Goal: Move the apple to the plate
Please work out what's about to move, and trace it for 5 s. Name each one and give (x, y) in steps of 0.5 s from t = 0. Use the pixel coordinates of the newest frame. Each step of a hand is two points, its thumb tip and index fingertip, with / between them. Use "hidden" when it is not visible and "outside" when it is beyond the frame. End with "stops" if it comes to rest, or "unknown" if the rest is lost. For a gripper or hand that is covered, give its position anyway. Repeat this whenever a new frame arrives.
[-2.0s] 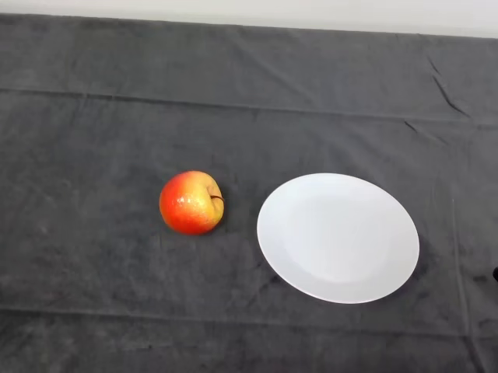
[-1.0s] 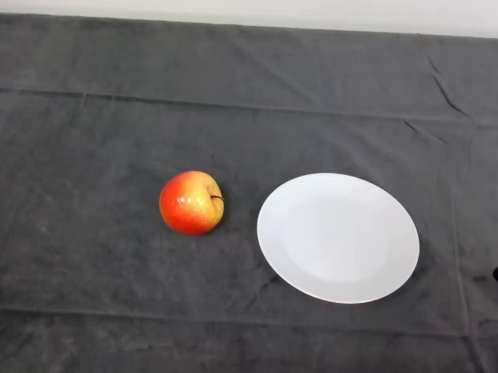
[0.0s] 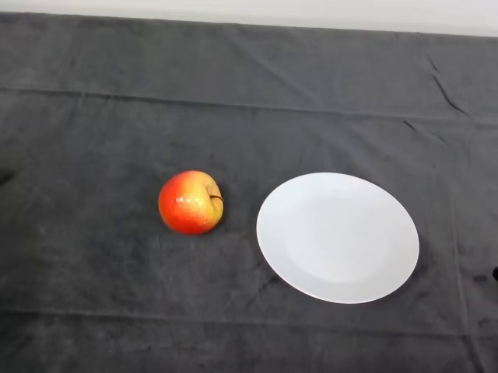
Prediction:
red and yellow apple: (191, 202) (191, 202) (191, 202) (191, 202) (191, 202) (198, 187) (205, 174) (268, 148) (310, 173) (349, 204) (352, 218)
left robot hand: (14, 173)/(0, 54) (117, 201)/(0, 61) (174, 229)/(61, 75) (197, 234)/(117, 85) (209, 250)/(138, 112) (212, 220)/(195, 149) (217, 207)/(203, 136) (270, 186)/(270, 104) (310, 211)/(320, 129) (345, 242)/(365, 162) (348, 254)/(370, 176)

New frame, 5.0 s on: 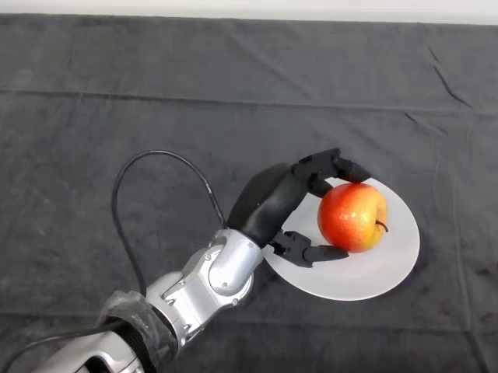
red and yellow apple: (352, 218) (353, 226) (341, 215) (314, 203) stops
left robot hand: (348, 254)/(370, 176) (346, 262)/(373, 186) (338, 286)/(359, 132) (302, 249)/(303, 85) (273, 185)/(232, 2) (217, 134)/(123, 0) (138, 126)/(0, 0) (53, 140)/(0, 0) outside outside outside

